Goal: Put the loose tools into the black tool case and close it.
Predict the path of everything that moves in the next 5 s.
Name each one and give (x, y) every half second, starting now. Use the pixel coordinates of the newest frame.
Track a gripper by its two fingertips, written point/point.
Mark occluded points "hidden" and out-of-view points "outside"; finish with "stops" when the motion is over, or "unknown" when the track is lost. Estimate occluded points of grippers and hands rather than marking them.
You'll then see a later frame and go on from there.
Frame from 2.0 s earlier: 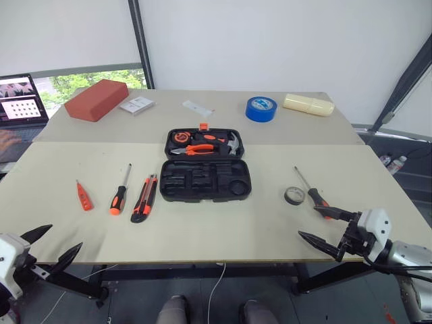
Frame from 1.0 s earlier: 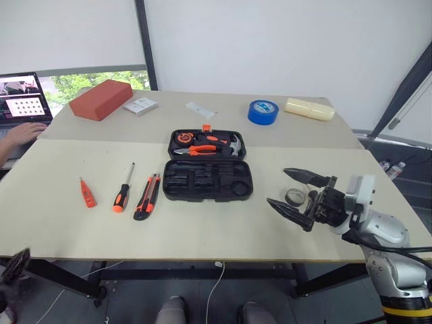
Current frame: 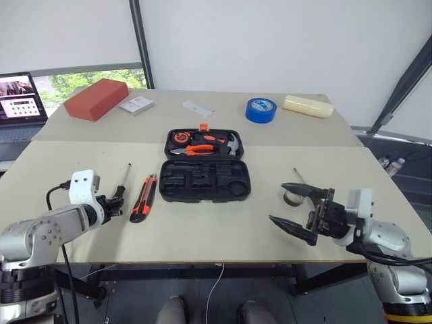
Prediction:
black and orange screwdriver: (120, 192) (146, 166) (195, 165) (198, 165) (198, 165) (199, 165) (200, 165) (198, 166) stops
left gripper: (124, 198)/(121, 203) (141, 173)/(139, 177) (183, 165)/(182, 169) (188, 164)/(187, 168) (189, 153)/(188, 157) (200, 162)/(199, 165) (202, 161)/(200, 165) (185, 154)/(190, 163) (163, 146)/(177, 162) (151, 182)/(164, 207) (153, 198)/(167, 229)
right gripper: (281, 184)/(269, 215) (291, 176)/(278, 205) (297, 166)/(281, 194) (295, 163)/(275, 190) (298, 173)/(278, 198) (299, 180)/(279, 204) (299, 187)/(278, 210) (313, 191)/(291, 211) (331, 194)/(305, 211) (353, 202)/(325, 215) (349, 197)/(328, 207)

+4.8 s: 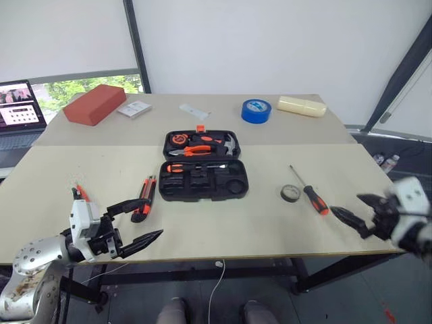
black and orange screwdriver: (194, 167) (198, 167) (196, 167) (191, 167) (190, 166) (188, 166) stops
black and orange screwdriver: (311, 192) (317, 194) (279, 185) (215, 169) (211, 169) (210, 169) (208, 170) stops
orange voltage tester pen: (84, 199) (86, 195) (84, 195) (77, 199) (75, 198) (73, 199) stops
orange and black utility knife: (144, 199) (147, 198) (145, 199) (139, 200) (138, 200) (136, 201) stops
left gripper: (151, 200)/(163, 230) (158, 196)/(172, 227) (149, 186)/(168, 212) (128, 180)/(154, 195) (126, 186)/(153, 199) (128, 186)/(156, 200) (127, 185)/(155, 198) (125, 185)/(154, 197) (118, 189)/(147, 200) (81, 204)/(114, 212) (0, 270)/(17, 265)
right gripper: (356, 196)/(329, 207) (338, 200)/(325, 207) (288, 187)/(284, 194) (225, 165)/(225, 174) (221, 166)/(221, 172) (219, 166)/(219, 172) (213, 164)/(213, 169) (205, 163)/(205, 167) (204, 166)/(204, 172) (213, 155)/(213, 167) (261, 169)/(254, 198)

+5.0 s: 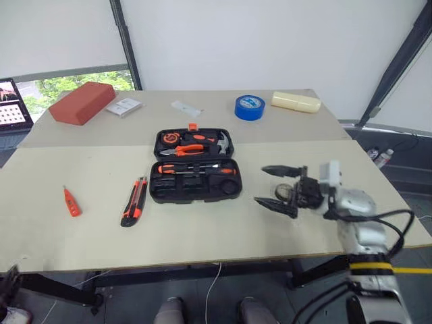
black and orange screwdriver: (185, 167) (188, 167) (188, 167) stops
black and orange screwdriver: (206, 171) (209, 171) (210, 171) (211, 171) (212, 171) (214, 171) (215, 171) (215, 171) (215, 171) (213, 171) (211, 171)
orange voltage tester pen: (71, 202) (74, 200) (74, 199) (121, 188) (168, 177) (185, 175) (185, 175) (185, 175) stops
orange and black utility knife: (134, 202) (137, 200) (137, 200) (138, 200) (138, 200) (141, 198) (142, 197) (143, 197) (143, 197) (141, 198) (140, 198)
small black tape roll: (285, 192) (288, 193) hidden hidden (292, 194) (293, 195) (293, 195) (294, 194) (293, 195) (291, 194) (289, 194)
black tool case: (195, 166) (198, 166) (198, 166) (199, 165) (200, 165) (203, 164) (203, 164) (204, 164) (204, 164) (201, 165) (200, 165)
left gripper: (0, 270)/(17, 265) (45, 207)/(49, 212) (82, 193)/(85, 199) (121, 183)/(123, 189) (161, 173)/(160, 178) (178, 171)/(176, 176) (181, 169)/(180, 172) (184, 168)/(183, 171) (187, 169)/(186, 172) (140, 185)/(151, 193) (68, 223)/(92, 232)
right gripper: (261, 169)/(254, 198) (263, 157)/(254, 189) (248, 155)/(242, 188) (262, 159)/(253, 191) (275, 164)/(265, 193) (285, 168)/(271, 196) (286, 168)/(271, 196) (286, 168)/(271, 195) (285, 169)/(269, 195) (283, 174)/(270, 202) (284, 181)/(273, 211)

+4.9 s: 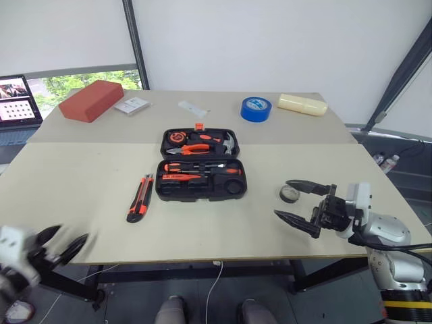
orange and black utility knife: (140, 198) (136, 198) (131, 197) (132, 189) (178, 186) (192, 187) (191, 189) (191, 191) stops
left gripper: (62, 225)/(88, 234) (92, 215)/(107, 223) (122, 205)/(126, 212) (135, 193)/(133, 200) (172, 186)/(171, 192) (186, 180)/(188, 193) (189, 179)/(192, 194) (192, 183)/(193, 190) (191, 186)/(191, 192) (175, 190)/(180, 208) (159, 194)/(168, 223)
right gripper: (286, 182)/(274, 211) (278, 180)/(268, 211) (270, 179)/(261, 211) (274, 179)/(265, 212) (280, 181)/(270, 212) (282, 180)/(272, 210) (282, 180)/(271, 210) (281, 182)/(270, 210) (285, 185)/(273, 212) (310, 195)/(294, 218) (335, 206)/(314, 225)

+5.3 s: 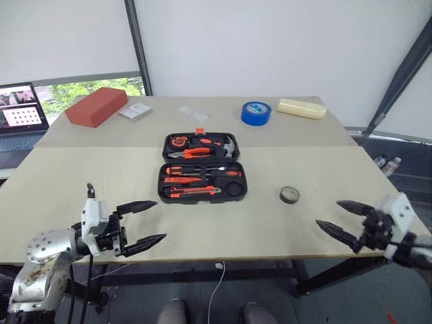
black and orange screwdriver: (193, 169) (194, 169) (193, 168) (193, 168) (193, 168) (193, 168) (189, 169) (190, 174) (193, 175) (192, 176) (195, 202)
black and orange screwdriver: (212, 174) (215, 174) (214, 173) (214, 173) (214, 173) (214, 173) (211, 174) (213, 180) (215, 182) (215, 183) (220, 209)
orange voltage tester pen: (184, 180) (185, 180) (185, 180) (185, 180) (185, 180) (185, 180) (181, 181) (182, 186) (185, 186) (183, 188) (186, 217)
orange and black utility knife: (192, 192) (194, 193) (193, 192) (193, 192) (193, 192) (193, 192) (190, 193) (191, 199) (193, 200) (192, 202) (196, 234)
small black tape roll: (290, 195) (295, 198) (292, 196) (229, 188) (239, 186) (237, 189) (234, 190) (236, 196) (238, 198) (237, 200) (247, 230)
black tool case: (202, 169) (204, 168) (203, 167) (203, 167) (203, 167) (203, 167) (200, 168) (202, 173) (204, 174) (203, 175) (207, 201)
left gripper: (158, 202)/(167, 234) (171, 201)/(180, 234) (173, 200)/(182, 234) (169, 192)/(182, 220) (165, 194)/(180, 221) (135, 171)/(150, 183) (146, 161)/(149, 166) (155, 172)/(155, 176) (158, 177)/(157, 180) (164, 168)/(163, 171) (161, 196)/(160, 200)
right gripper: (336, 202)/(315, 220) (292, 192)/(279, 212) (286, 195)/(284, 202) (226, 188)/(221, 197) (236, 186)/(232, 194) (243, 164)/(238, 172) (230, 163)/(229, 168) (227, 170)/(227, 174) (246, 155)/(246, 158) (242, 172)/(242, 176) (247, 192)/(248, 196)

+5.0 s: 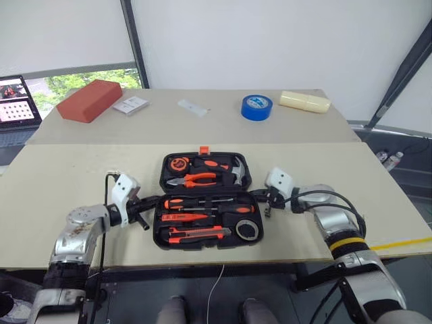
black tool case: (207, 201) (207, 201) (207, 201) (205, 190) (205, 200) (210, 216) (207, 215) (202, 197) (205, 197) (201, 199) (201, 199)
left gripper: (161, 196)/(160, 200) (156, 177)/(155, 180) (167, 175)/(166, 178) (160, 167)/(160, 170) (151, 181)/(153, 185) (123, 188)/(133, 197) (164, 182)/(163, 186) (156, 202)/(155, 207) (193, 173)/(193, 176) (219, 188)/(218, 191) (219, 190)/(218, 193)
right gripper: (247, 192)/(248, 196) (267, 167)/(252, 177) (247, 174)/(245, 179) (244, 166)/(245, 170) (257, 179)/(255, 183) (289, 196)/(283, 207) (246, 242)/(246, 246) (240, 196)/(240, 199) (243, 213)/(243, 216) (232, 219)/(232, 222) (225, 217)/(225, 219)

